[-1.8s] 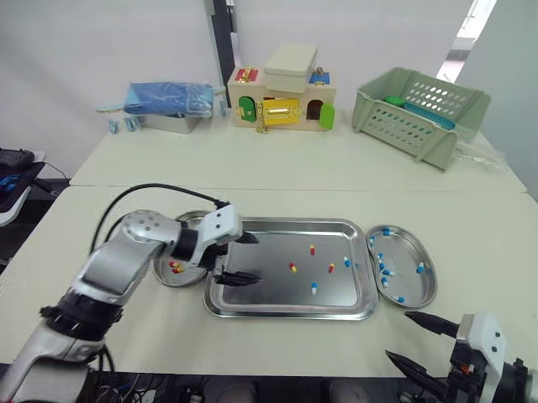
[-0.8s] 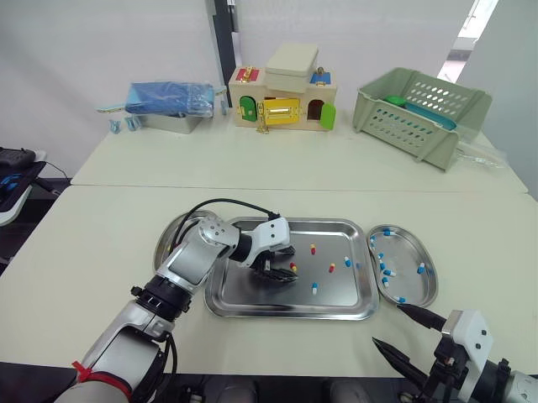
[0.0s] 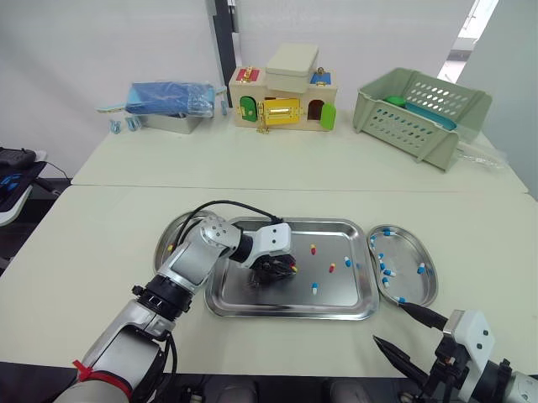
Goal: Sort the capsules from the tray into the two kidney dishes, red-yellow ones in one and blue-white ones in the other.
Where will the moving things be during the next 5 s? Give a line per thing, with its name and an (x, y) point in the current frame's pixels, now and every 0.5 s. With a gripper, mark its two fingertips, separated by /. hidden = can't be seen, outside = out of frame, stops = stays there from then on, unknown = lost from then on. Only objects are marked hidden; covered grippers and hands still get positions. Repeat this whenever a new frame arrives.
red-yellow capsule: (293, 267) (293, 267) (273, 246) (198, 243) (194, 262) (197, 265) stops
left gripper: (296, 262)/(296, 271) (296, 264)/(296, 270) (277, 243)/(277, 249) (202, 241)/(202, 245) (191, 240)/(198, 250) (148, 238)/(167, 259) (96, 259)/(126, 279) (69, 277)/(104, 295) (80, 274)/(113, 294) (128, 269)/(152, 301) (169, 291)/(189, 335)
right gripper: (398, 303)/(372, 336) (399, 304)/(374, 337) (391, 311)/(371, 349) (381, 312)/(365, 357) (380, 307)/(366, 351) (417, 291)/(399, 328) (458, 272)/(439, 299) (484, 255)/(463, 276) (485, 251)/(464, 273) (481, 243)/(461, 267) (402, 241)/(399, 275)

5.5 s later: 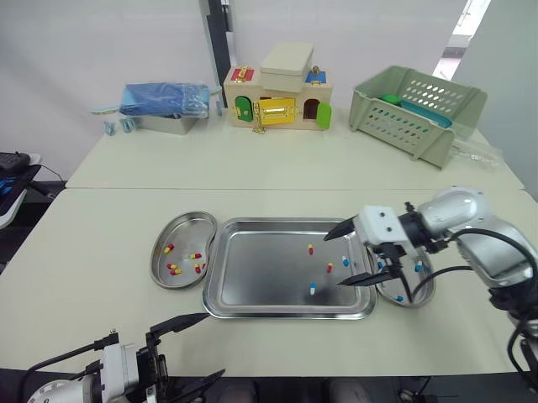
blue-white capsule: (313, 288) (313, 288) (312, 288) (311, 288) (311, 286) (329, 282) (401, 279) (409, 299) (416, 303) stops
left gripper: (210, 314)/(225, 369) (210, 317)/(228, 372) (211, 316)/(232, 369) (213, 316)/(234, 370) (213, 315)/(234, 369) (221, 308)/(237, 365) (235, 313)/(243, 376) (233, 314)/(242, 375) (214, 306)/(225, 360) (147, 282)/(167, 320) (111, 268)/(133, 301)
right gripper: (324, 239)/(337, 284) (308, 262)/(324, 293) (304, 276)/(317, 298) (307, 281)/(314, 295) (309, 283)/(313, 292) (327, 279)/(329, 285) (402, 271)/(401, 280) (416, 269)/(412, 291) (443, 269)/(437, 307) (475, 281)/(469, 317) (472, 289)/(464, 325)

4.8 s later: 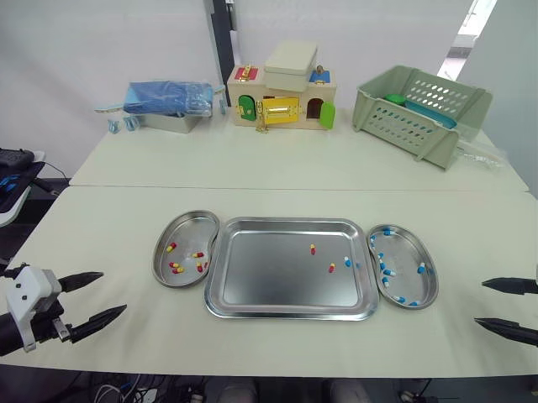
red-yellow capsule: (314, 249) (314, 249) (312, 249) (313, 249) (314, 249) (314, 249) (314, 249) (314, 249) (272, 245) (203, 237) (192, 241)
left gripper: (104, 274)/(128, 305) (122, 260)/(140, 294) (195, 238)/(205, 275) (262, 230)/(270, 266) (300, 229)/(309, 261) (311, 233)/(318, 258) (316, 242)/(321, 259) (317, 247)/(319, 255) (275, 242)/(277, 250) (205, 234)/(207, 239) (176, 235)/(185, 242)
right gripper: (482, 284)/(474, 319) (457, 296)/(450, 334) (421, 308)/(403, 348) (404, 313)/(380, 350) (395, 313)/(370, 348) (392, 309)/(365, 343) (390, 304)/(362, 337) (390, 305)/(363, 338) (384, 305)/(360, 343) (373, 307)/(356, 351) (385, 301)/(369, 343)

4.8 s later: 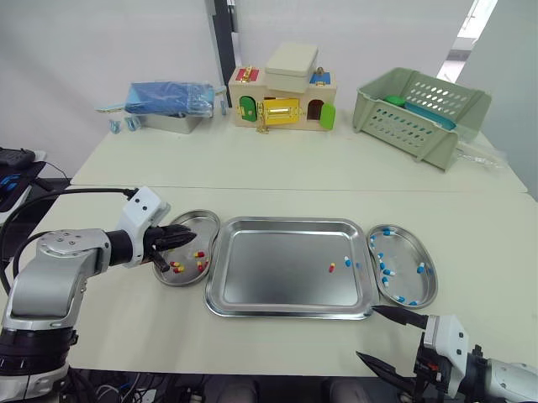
red-yellow capsule: (193, 235) (189, 250) (185, 266) (181, 281) (183, 280) (186, 279) (188, 278) hidden hidden (185, 279) (185, 279)
left gripper: (192, 230)/(198, 235) (152, 243)/(166, 254) (112, 257)/(135, 272) (72, 270)/(104, 290) (78, 270)/(111, 290) (170, 256)/(191, 284) (307, 234)/(310, 275) (321, 240)/(321, 279) (333, 249)/(331, 286) (338, 257)/(336, 286) (340, 264)/(340, 278)
right gripper: (372, 307)/(356, 352) (405, 292)/(388, 331) (438, 277)/(421, 310) (471, 262)/(453, 289) (469, 270)/(453, 299) (433, 291)/(416, 326) (383, 314)/(362, 352) (387, 311)/(361, 345) (385, 313)/(359, 345) (382, 313)/(356, 345) (382, 313)/(354, 345)

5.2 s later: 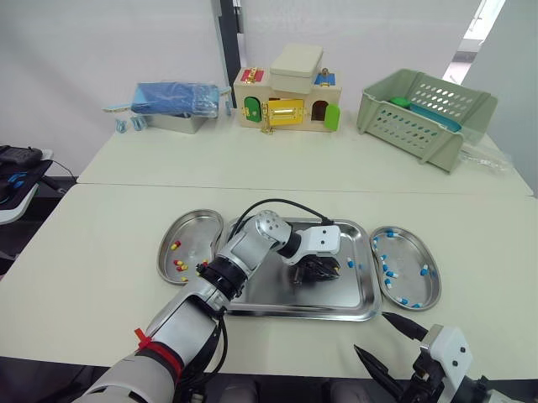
red-yellow capsule: (335, 269) (290, 238) (230, 231) (202, 242) (203, 246) stops
left gripper: (340, 266)/(340, 275) (293, 234)/(293, 242) (231, 226)/(234, 232) (200, 231)/(208, 241) (172, 240)/(188, 254) (128, 254)/(152, 269) (85, 267)/(116, 284) (82, 271)/(115, 290) (148, 293)/(171, 329) (200, 314)/(217, 365) (211, 319)/(230, 373)
right gripper: (381, 313)/(353, 345) (373, 314)/(351, 355) (368, 306)/(351, 350) (366, 300)/(350, 344) (386, 287)/(370, 327) (421, 266)/(404, 300) (457, 245)/(438, 273) (472, 237)/(452, 261) (474, 229)/(454, 252) (436, 221)/(422, 250) (382, 231)/(375, 265)

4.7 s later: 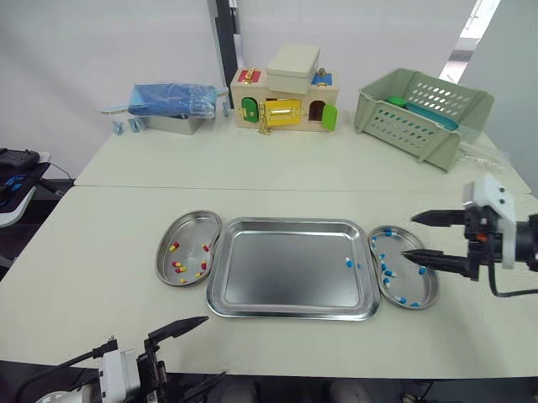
left gripper: (209, 317)/(226, 372) (213, 319)/(232, 373) (211, 322)/(232, 376) (210, 324)/(232, 377) (210, 326)/(233, 378) (209, 326)/(232, 378) (208, 323)/(231, 375) (208, 321)/(231, 371) (209, 318)/(232, 368) (209, 316)/(233, 364) (211, 312)/(235, 360)
right gripper: (410, 219)/(400, 253) (363, 239)/(358, 274) (348, 247)/(349, 266) (346, 251)/(349, 265) (345, 254)/(350, 268) (344, 256)/(351, 269) (344, 259)/(350, 269) (344, 260)/(350, 269) stops

